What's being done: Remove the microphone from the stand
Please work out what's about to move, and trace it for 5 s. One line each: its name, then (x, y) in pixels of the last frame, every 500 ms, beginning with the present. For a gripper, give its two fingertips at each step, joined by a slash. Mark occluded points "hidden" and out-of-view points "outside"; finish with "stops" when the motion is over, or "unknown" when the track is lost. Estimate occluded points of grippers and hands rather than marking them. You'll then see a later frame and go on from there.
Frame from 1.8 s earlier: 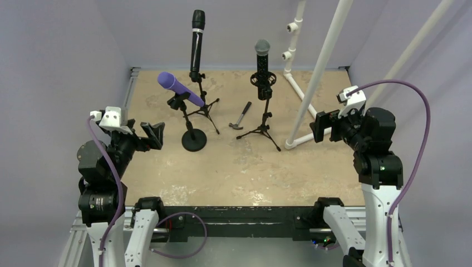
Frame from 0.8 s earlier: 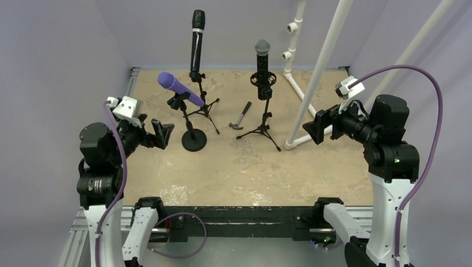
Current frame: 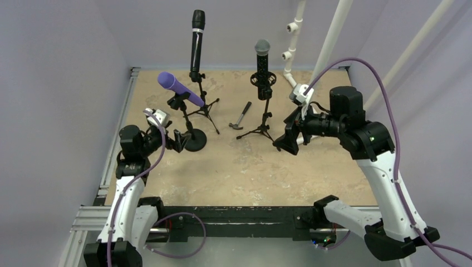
purple microphone: (181, 89) (181, 89) (181, 89) (183, 92) (198, 107) (215, 116) (222, 118) stops
black round-base microphone stand: (188, 124) (188, 124) (188, 124) (190, 126) (201, 140) (214, 150) (220, 153) stops
robot's left gripper: (172, 122)/(190, 134) (175, 114)/(192, 127) (183, 107)/(192, 114) (191, 110)/(193, 112) (201, 123)/(202, 125) (222, 139)/(222, 142) (229, 139)/(229, 141) (230, 141)/(230, 143) (229, 137)/(230, 145) (213, 121)/(218, 145) (208, 111)/(213, 134)
robot's right gripper: (273, 143)/(284, 121) (264, 145)/(272, 124) (264, 146)/(271, 124) (263, 146)/(270, 125) (262, 147)/(269, 125) (249, 147)/(253, 125) (234, 142)/(237, 120) (229, 135)/(230, 121) (228, 135)/(228, 128) stops

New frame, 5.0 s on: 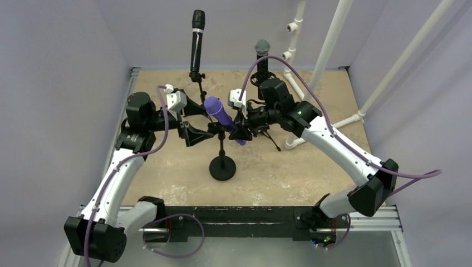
purple microphone: (225, 120) (225, 120) (225, 121) (231, 117) (234, 114) (231, 103) (223, 93) (218, 93) (205, 78) (166, 93) (169, 136)
robot's left gripper: (208, 111)/(213, 134) (214, 120)/(216, 136) (215, 126)/(216, 132) (215, 126)/(216, 134) (214, 121)/(217, 138) (209, 106)/(216, 130) (217, 85)/(224, 110) (226, 85)/(228, 94) (216, 71)/(218, 79) (170, 86)/(178, 91) (169, 130)/(176, 131)
robot's right gripper: (230, 136)/(230, 128) (230, 136)/(230, 129) (231, 136)/(232, 128) (236, 133)/(237, 125) (242, 127)/(243, 119) (240, 121)/(241, 113) (223, 113)/(224, 105) (220, 115)/(221, 107) (224, 120)/(228, 94) (238, 120)/(245, 90) (238, 127)/(246, 100)

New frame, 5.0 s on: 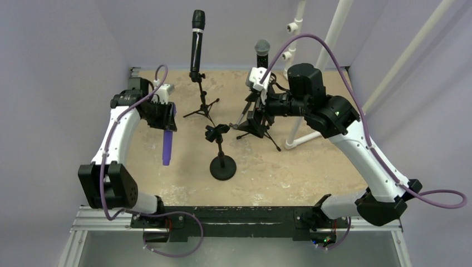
purple microphone: (169, 135) (171, 145) (172, 152) (174, 155) stops
black round-base microphone stand: (221, 153) (221, 153) (221, 153) (221, 153) (221, 153) (221, 153) (221, 153) (221, 153) (222, 153) (223, 145) (226, 127)
robot's left gripper: (169, 129)/(176, 130) (171, 145)/(177, 145) (171, 149)/(178, 148) (171, 152)/(178, 152) (170, 152)/(182, 152) (170, 139)/(184, 142) (194, 136)/(201, 151) (216, 136)/(216, 154) (227, 141)/(227, 144) (228, 132)/(228, 134) (228, 102)/(228, 104)
robot's right gripper: (238, 126)/(246, 99) (239, 130)/(246, 103) (239, 130)/(246, 103) (239, 130)/(246, 104) (239, 135)/(246, 109) (239, 147)/(243, 123) (237, 151)/(239, 127) (241, 147)/(243, 125) (242, 147)/(245, 125) (243, 147)/(246, 126) (236, 141)/(237, 121)

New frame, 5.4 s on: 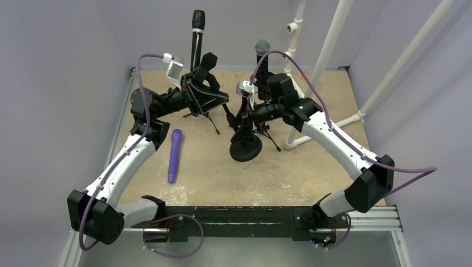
black round-base microphone stand: (229, 111) (227, 107) (225, 103) (225, 102) (227, 95) (230, 87) (226, 98) (228, 101) (230, 95) (231, 93) (232, 98)
robot's left gripper: (228, 95)/(228, 96) (221, 93)/(222, 98) (226, 105)/(228, 121) (231, 107)/(232, 115) (233, 105)/(234, 108) (229, 91)/(237, 93) (227, 98)/(232, 116) (236, 107)/(236, 114) (233, 100)/(235, 102) (221, 99)/(232, 109) (231, 102)/(234, 118)
robot's right gripper: (231, 140)/(231, 125) (231, 137)/(231, 134) (230, 135)/(230, 132) (229, 134)/(229, 132) (230, 131)/(230, 129) (228, 117)/(230, 114) (227, 131)/(227, 128) (229, 139)/(228, 137) (231, 126)/(233, 123) (235, 124)/(236, 120) (232, 139)/(231, 136)

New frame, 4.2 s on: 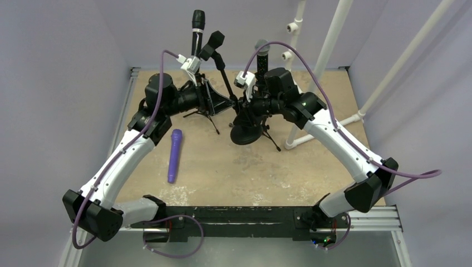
black round-base microphone stand: (230, 91) (231, 95) (232, 100) (232, 96) (232, 95) (230, 104) (231, 103) (229, 92) (230, 95) (232, 101) (234, 101)
robot's left gripper: (226, 98)/(235, 102) (225, 100)/(232, 117) (235, 107)/(235, 115) (234, 103)/(235, 104) (221, 94)/(231, 106) (233, 99)/(234, 115) (239, 108)/(239, 112) (233, 95)/(236, 96) (224, 91)/(235, 101) (235, 98)/(236, 116) (241, 108)/(240, 112)
robot's right gripper: (234, 122)/(236, 118) (231, 133)/(232, 129) (232, 138)/(232, 135) (235, 126)/(236, 123) (234, 125)/(236, 122) (232, 140)/(232, 137) (233, 139)/(233, 136) (232, 123)/(233, 120) (233, 127)/(234, 124) (234, 139)/(233, 136) (234, 138)/(233, 135)

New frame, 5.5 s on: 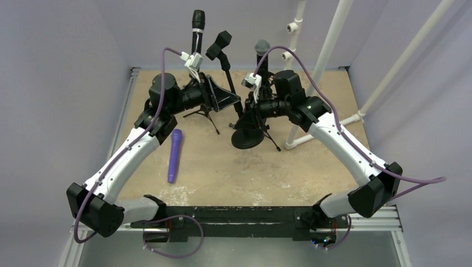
black round-base microphone stand: (235, 94) (238, 102) (241, 111) (242, 113) (244, 113) (246, 117) (248, 121) (246, 114) stops
robot's left gripper: (233, 94)/(240, 97) (216, 82)/(228, 95) (214, 68)/(226, 83) (220, 63)/(229, 72) (228, 71)/(231, 74) (235, 98)/(237, 102) (232, 103)/(239, 117) (237, 100)/(243, 113) (248, 105)/(250, 113) (250, 109)/(250, 112) (249, 111)/(250, 114)
robot's right gripper: (236, 125)/(237, 123) (239, 134)/(239, 131) (242, 144)/(242, 141) (243, 145)/(242, 142) (244, 145)/(244, 142) (245, 142)/(245, 139) (244, 137)/(244, 134) (240, 131)/(240, 128) (240, 129)/(239, 126) (240, 130)/(240, 128) (240, 133)/(240, 129)

